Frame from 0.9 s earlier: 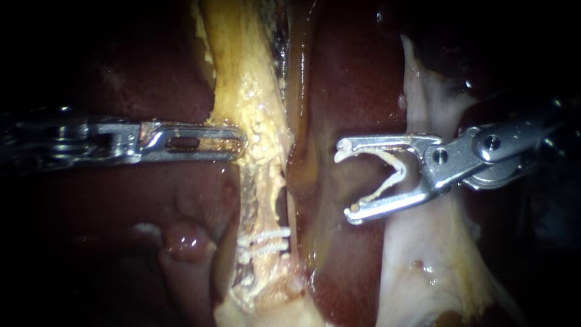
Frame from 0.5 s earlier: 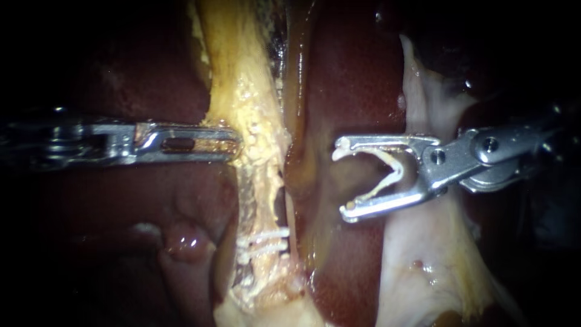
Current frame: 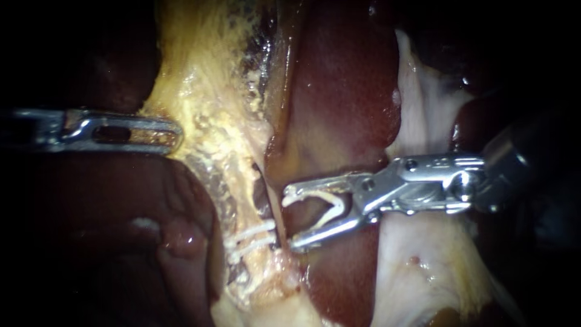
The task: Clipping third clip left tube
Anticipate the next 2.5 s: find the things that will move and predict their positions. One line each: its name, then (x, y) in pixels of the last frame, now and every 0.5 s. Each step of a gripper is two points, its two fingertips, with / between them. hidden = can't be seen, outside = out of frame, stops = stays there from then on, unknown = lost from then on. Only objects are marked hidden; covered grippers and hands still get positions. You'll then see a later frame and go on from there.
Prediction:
white surgical clip: (319, 213) (283, 207) (263, 216) (253, 222) (239, 219) (233, 208)
yellow gallbladder tissue with tubes: (225, 129) (219, 129) (216, 129) stops
left gripper: (180, 134)/(178, 143) (172, 134)/(170, 143) (168, 132)/(166, 140) (165, 130)/(163, 138) stops
right gripper: (285, 191)/(290, 245) (252, 191)/(257, 238) (236, 200)/(237, 247) (228, 206)/(227, 254) (222, 203)/(215, 248) (223, 191)/(209, 235)

